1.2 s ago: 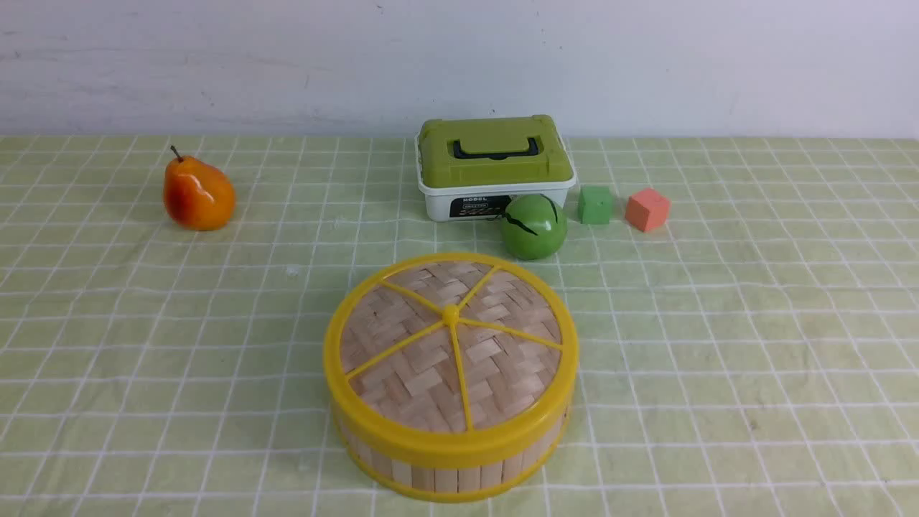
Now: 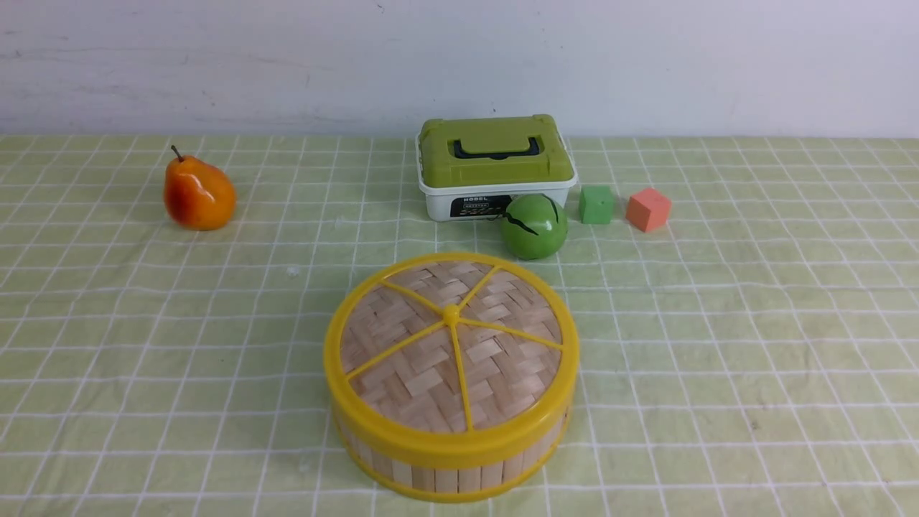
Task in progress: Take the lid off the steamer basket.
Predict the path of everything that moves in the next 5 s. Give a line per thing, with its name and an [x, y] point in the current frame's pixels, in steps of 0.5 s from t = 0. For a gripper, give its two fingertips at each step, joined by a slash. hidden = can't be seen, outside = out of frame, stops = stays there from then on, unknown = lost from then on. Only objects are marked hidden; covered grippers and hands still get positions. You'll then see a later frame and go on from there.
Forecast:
woven steamer lid with yellow rim: [451, 353] [451, 353] [451, 353] [451, 353] [451, 353] [451, 353] [451, 353] [451, 353] [451, 353] [451, 341] [452, 320]
robot's right gripper: outside outside outside outside outside outside outside [660, 247]/[663, 244] [441, 307]/[480, 278] [436, 319]/[454, 306] [445, 274]/[454, 268]

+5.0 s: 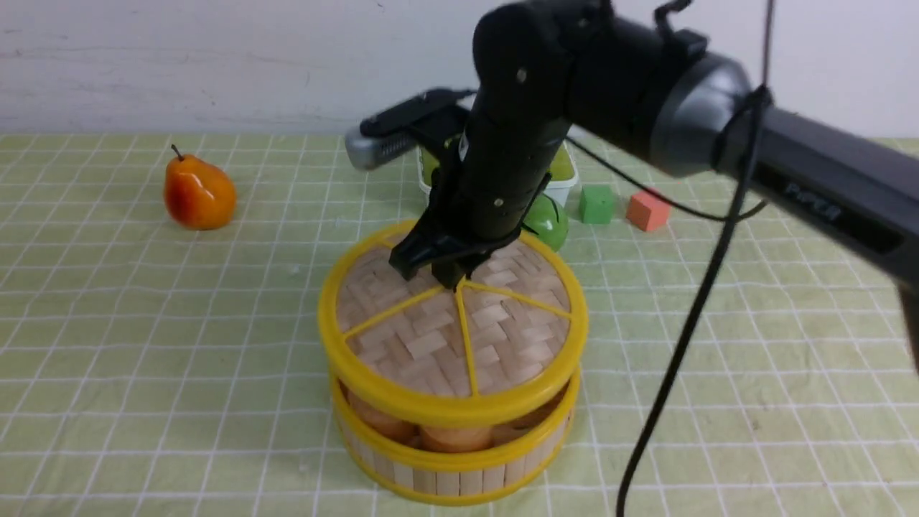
woven steamer lid with yellow rim: [452, 320] [689, 313] [749, 359] [720, 393] stops
robot's right gripper: [445, 274]/[454, 268] [730, 117]/[743, 111] [742, 331]/[753, 328] [718, 317]/[761, 307] outside outside outside outside outside stops

